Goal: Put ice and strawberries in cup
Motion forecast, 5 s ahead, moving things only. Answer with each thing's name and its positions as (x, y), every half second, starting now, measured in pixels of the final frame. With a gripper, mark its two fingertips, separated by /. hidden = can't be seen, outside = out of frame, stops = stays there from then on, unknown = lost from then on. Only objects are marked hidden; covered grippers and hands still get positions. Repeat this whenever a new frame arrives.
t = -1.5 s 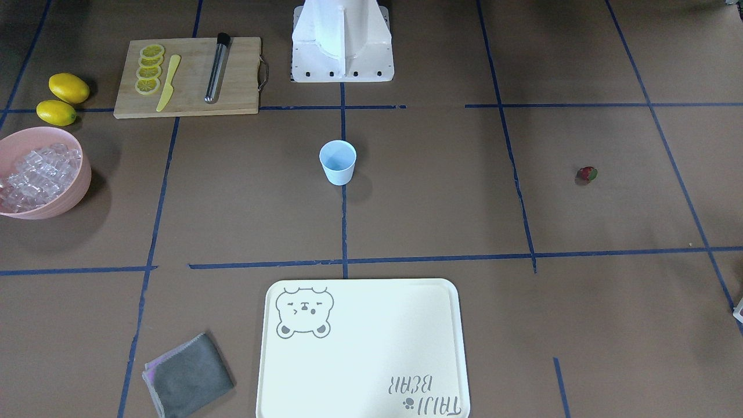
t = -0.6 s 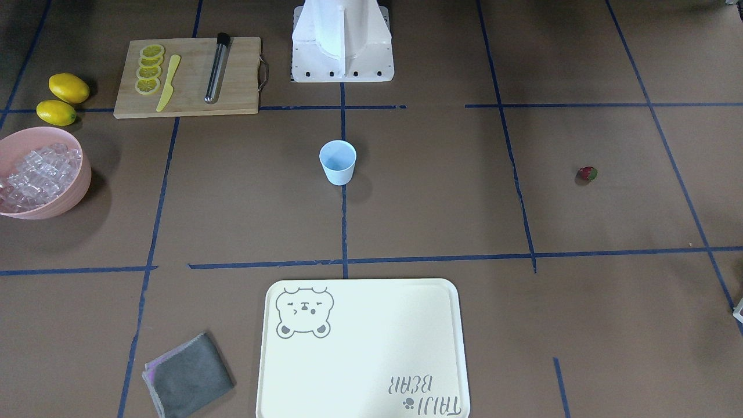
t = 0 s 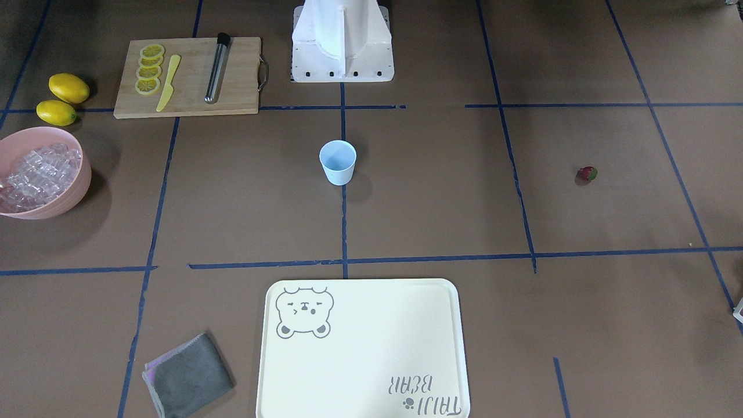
robot's right gripper: outside outside (5, 157)/outside (36, 149)/outside (47, 143)/(6, 165) (48, 145)/(9, 165) (48, 148)/(9, 168) (50, 148)/(15, 167) (49, 151)/(19, 166) (42, 155)/(30, 161) (24, 153)/(12, 159)

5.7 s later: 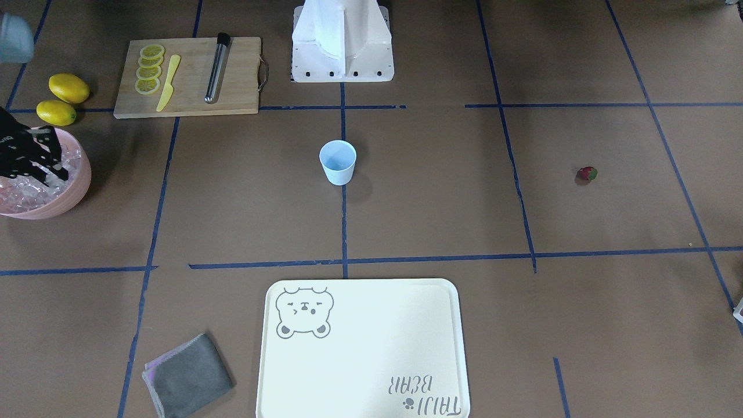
clear ice cube: (55, 179) (163, 179) (222, 171) (274, 162) (327, 153) (337, 157) (337, 165) stops
robot's right gripper: (71, 179)/(58, 184) (173, 179)/(161, 184) (285, 155)/(273, 158) (337, 141)/(326, 144) (341, 144)/(325, 148) (354, 136)/(314, 146) (317, 155)/(274, 167) (209, 170)/(161, 189) (93, 172)/(44, 197) (33, 159)/outside (51, 157)/(9, 188)

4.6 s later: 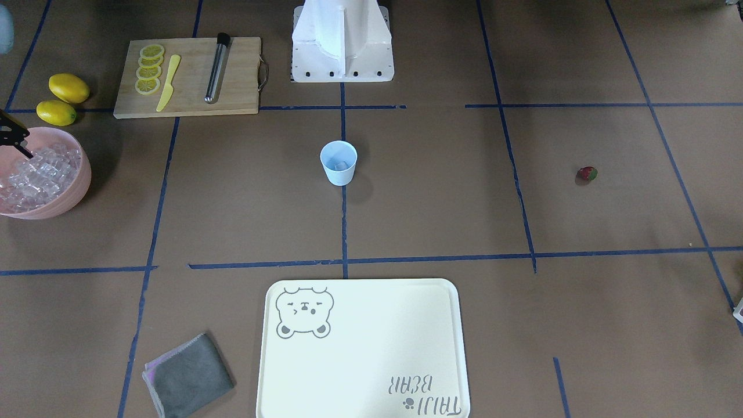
clear ice cube: (50, 173) (50, 173) (50, 173) (50, 173) (50, 173) (47, 173) (37, 171) (26, 169) (111, 164) (205, 158) (253, 153)
robot's right gripper: (31, 158)/outside (56, 158)/(16, 188) (64, 156)/(27, 187) (62, 159)/(29, 186) (64, 161)/(36, 183) (60, 168)/(50, 176) (51, 170)/(40, 179) (34, 166)/(19, 172) (103, 173)/(88, 175) (240, 155)/(227, 157) (314, 133)/(301, 135)

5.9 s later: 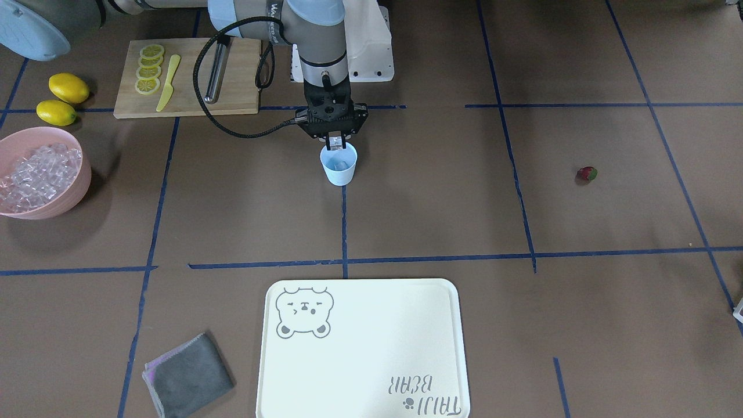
clear ice cube: (336, 143) (338, 157) (340, 166) stops
robot's right gripper: (343, 145)/(331, 146) (352, 142)/(321, 147) (332, 148)/(288, 158) (223, 158)/(175, 176) (102, 163)/(50, 185) (42, 156)/outside (32, 170)/outside (31, 170)/outside (36, 168)/outside (40, 167)/outside (42, 168)/(0, 185)

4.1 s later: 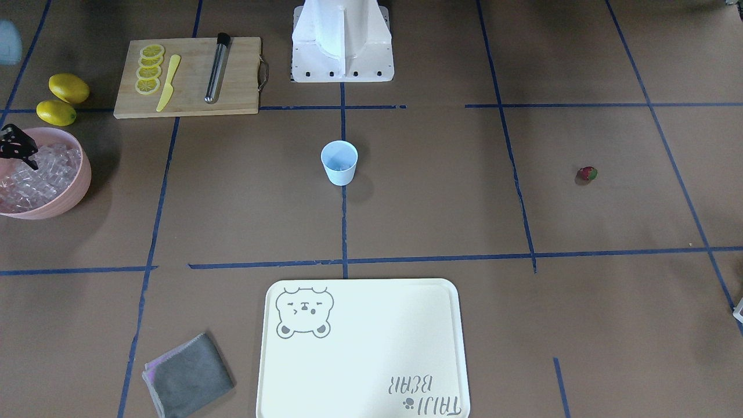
clear ice cube: (22, 178) (22, 178) (22, 178) (22, 178) (22, 178) (18, 176) (23, 175) (95, 181) (201, 168) (307, 151) (331, 154)
robot's right gripper: (37, 168)/outside (40, 167)/outside (42, 168)/(1, 185) (42, 168)/(5, 184) (33, 175)/(20, 181) (28, 174)/(14, 180) (30, 175)/(15, 178) (94, 183)/(81, 185) (216, 176)/(203, 178) (317, 152)/(304, 153) (345, 144)/(332, 145)

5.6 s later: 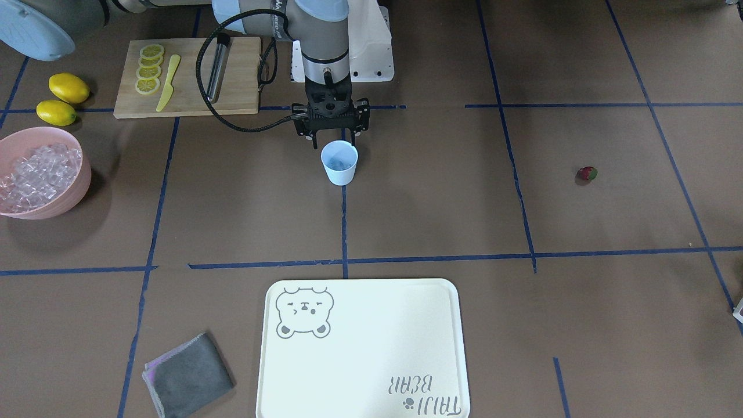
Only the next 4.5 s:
robot's left gripper: outside outside outside outside outside outside outside/(733, 134) (711, 142)/(666, 136) (662, 151)/(621, 149) (633, 169)/(595, 166)
robot's right gripper: (351, 143)/(319, 146) (311, 161)/(264, 171) (170, 187)/(117, 207) outside outside outside stops

